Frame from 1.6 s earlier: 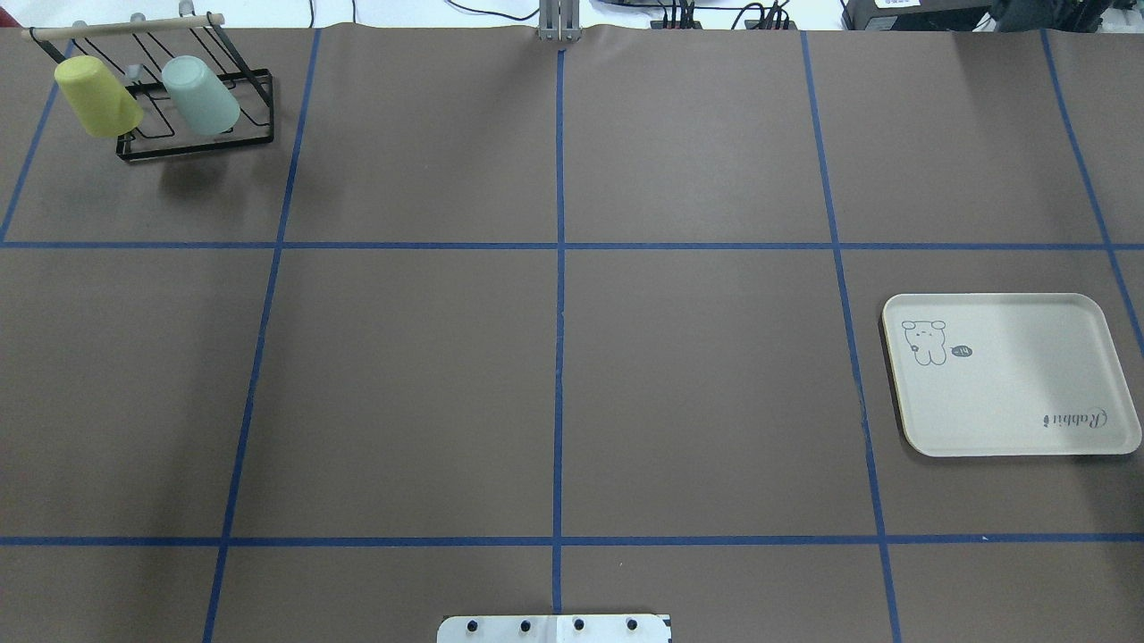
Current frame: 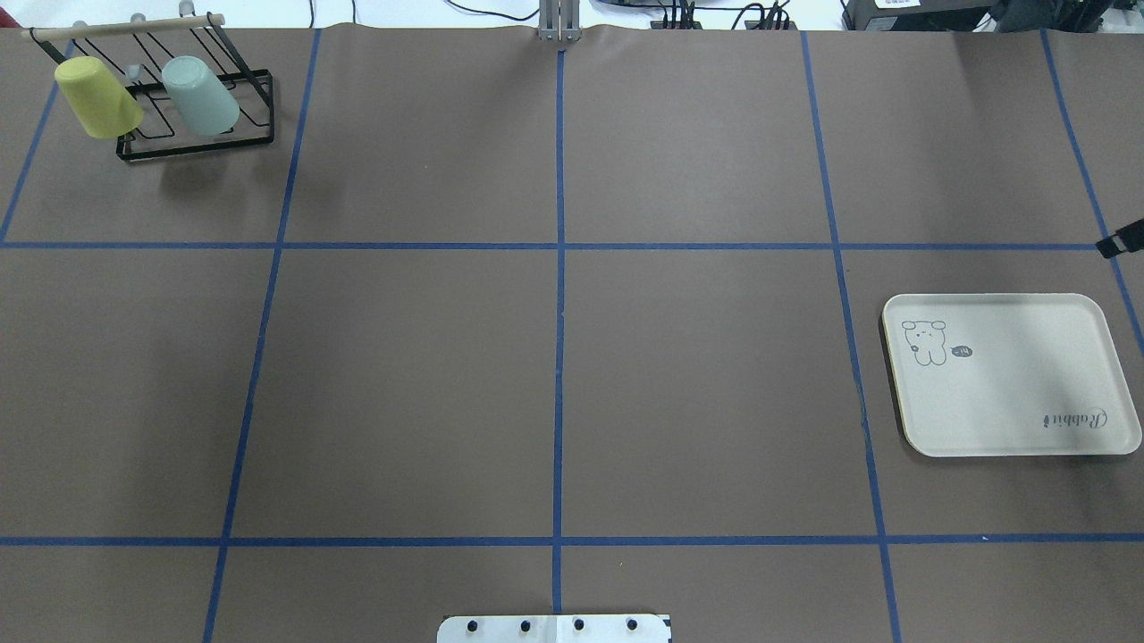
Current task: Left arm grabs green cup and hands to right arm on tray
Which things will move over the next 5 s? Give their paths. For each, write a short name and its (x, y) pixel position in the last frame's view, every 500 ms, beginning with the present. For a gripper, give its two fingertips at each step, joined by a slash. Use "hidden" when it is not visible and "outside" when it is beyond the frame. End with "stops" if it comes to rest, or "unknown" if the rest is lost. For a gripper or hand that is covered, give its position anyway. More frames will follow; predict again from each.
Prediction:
pale green cup: (200, 95) (200, 95) (200, 95) (200, 95) (200, 95) (200, 95) (200, 95) (203, 93) (210, 90) (204, 79) (170, 53)
robot's left gripper: outside outside/(42, 79) (101, 32)/(169, 49) (150, 40)/(216, 57) (162, 57)/(226, 72) (165, 67)/(229, 82) (170, 72)/(233, 86) (170, 74)/(233, 87) (185, 76)/(229, 85) (179, 61)/(224, 70) (134, 27)/(182, 36)
robot's right gripper: (1110, 253)/outside (1022, 213)/(1078, 193) (999, 216)/(1054, 195) stops

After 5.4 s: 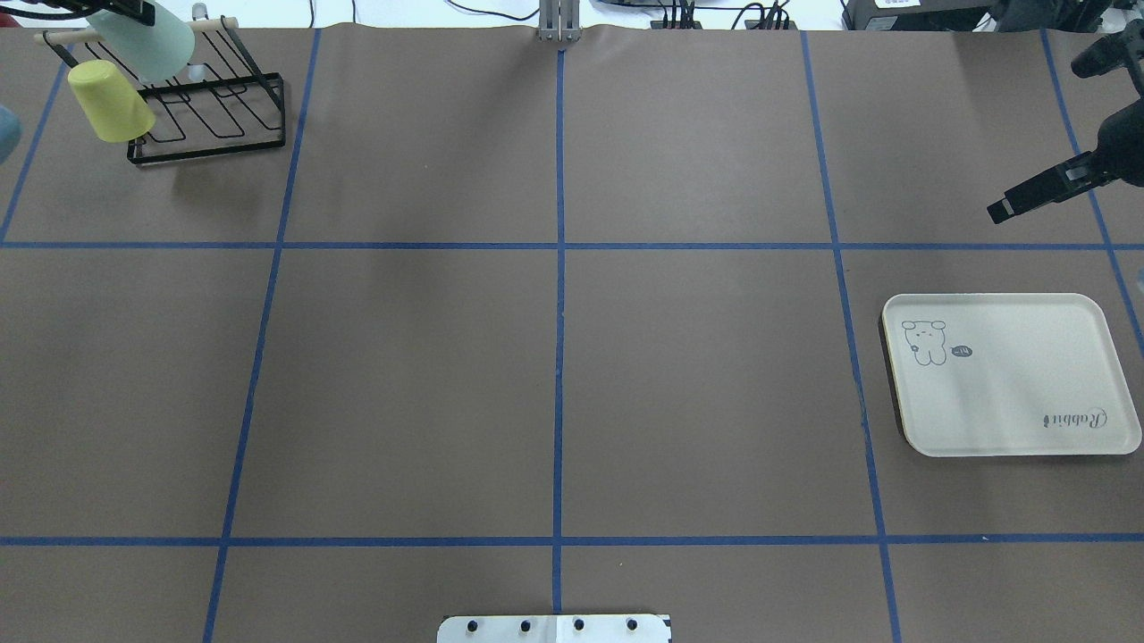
pale green cup: (145, 34) (165, 25) (242, 63) (328, 136) (407, 217) (453, 240) (483, 194) (491, 208) (500, 222) (502, 229) (501, 232)
robot's left gripper: (107, 14)/(156, 18) (130, 16)/(174, 3) (212, 63)/(246, 37) (306, 145)/(336, 112) (381, 223)/(411, 189) (423, 254)/(445, 201) (452, 217)/(465, 144) (460, 225)/(475, 153) (469, 244)/(486, 174) (471, 249)/(488, 179) (469, 253)/(486, 184)
robot's right gripper: (992, 214)/(1047, 193) (936, 185)/(993, 180) (841, 144)/(896, 167) (759, 129)/(798, 171) (719, 141)/(736, 191) (672, 167)/(665, 223) (658, 201)/(637, 258) (622, 207)/(605, 264) (584, 196)/(578, 255) (564, 180)/(561, 243) (566, 159)/(561, 224)

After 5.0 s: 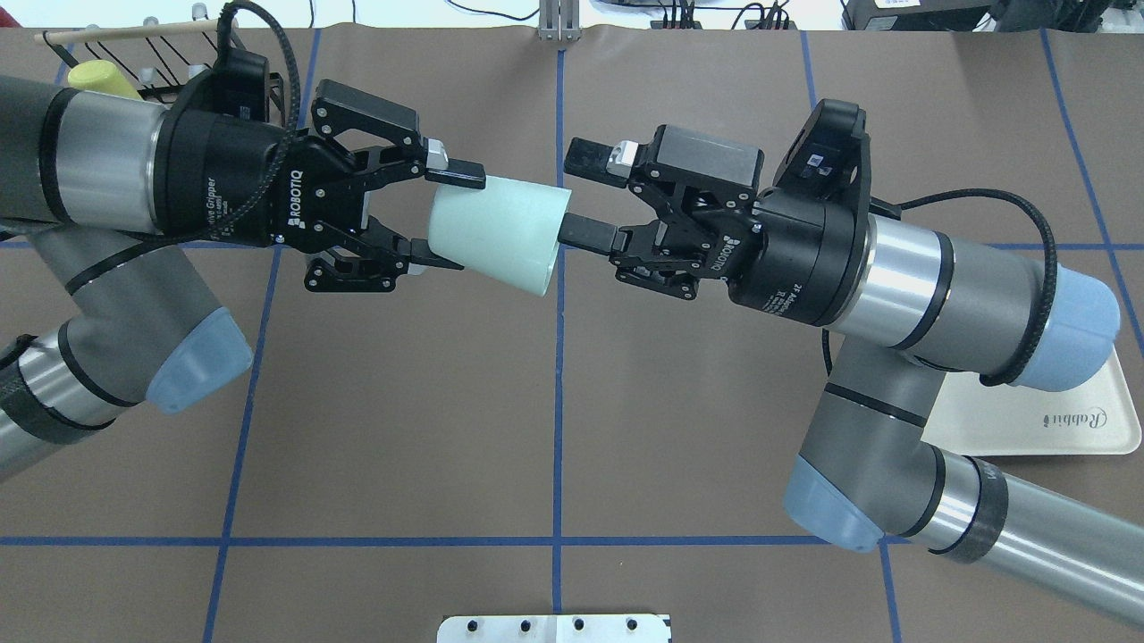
pale green cup: (500, 232) (506, 242) (507, 246) (508, 248) (508, 248) (508, 249) (529, 251) (569, 235) (626, 217) (708, 209) (802, 242)
robot's left gripper: (469, 254)/(486, 185) (474, 263)/(491, 195) (475, 267)/(493, 199) (474, 269)/(492, 200) (473, 269)/(491, 200) (474, 269)/(492, 201) (458, 282)/(484, 198) (445, 285)/(472, 201) (398, 291)/(425, 225) (321, 263)/(360, 221) (184, 260)/(232, 246)
robot's right gripper: (566, 159)/(561, 223) (544, 148)/(544, 214) (522, 145)/(529, 210) (524, 150)/(530, 214) (514, 179)/(520, 220) (509, 218)/(512, 230) (523, 233)/(524, 236) (559, 219)/(560, 223) (615, 189)/(616, 192) (685, 183)/(688, 185) (784, 205)/(787, 207)

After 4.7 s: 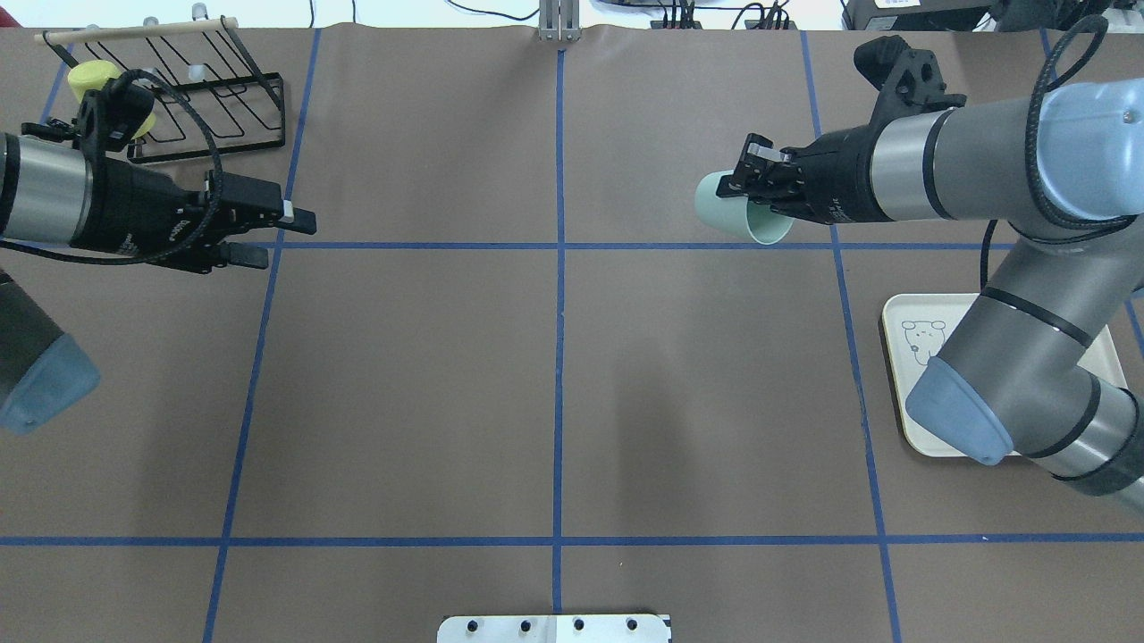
pale green cup: (744, 207) (839, 264) (935, 321) (1017, 366) (1015, 358) (999, 350) stops
robot's left gripper: (269, 258)/(312, 228) (127, 259)/(178, 255) outside/(40, 285) outside outside outside outside outside outside outside outside
robot's right gripper: (723, 188)/(726, 189) (827, 232)/(831, 233) (942, 308)/(946, 308) (982, 374)/(986, 373) (997, 363)/(1000, 361) (973, 334)/(1015, 321) (1002, 286)/(1077, 266) (1125, 257)/outside outside outside outside

